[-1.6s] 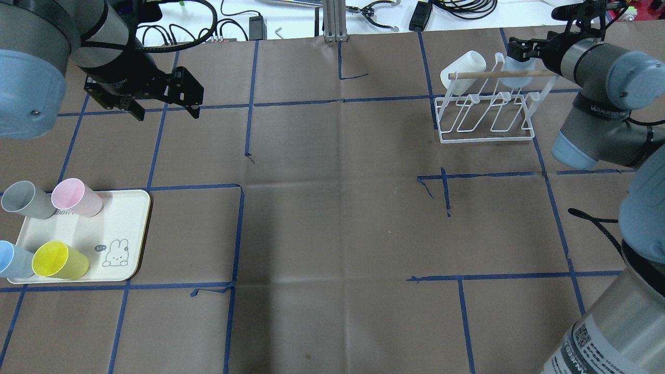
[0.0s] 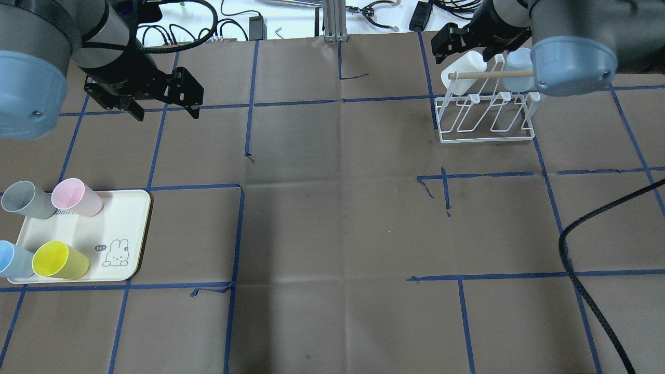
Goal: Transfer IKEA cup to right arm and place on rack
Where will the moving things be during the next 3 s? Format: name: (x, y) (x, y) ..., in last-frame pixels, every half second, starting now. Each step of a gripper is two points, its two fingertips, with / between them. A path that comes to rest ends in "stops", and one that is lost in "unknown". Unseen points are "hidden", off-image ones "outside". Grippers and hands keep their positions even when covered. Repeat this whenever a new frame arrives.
robot's right gripper: (438, 61)/(481, 59) (415, 94)/(466, 90) (433, 110)/(488, 108) (440, 123)/(494, 121) stops

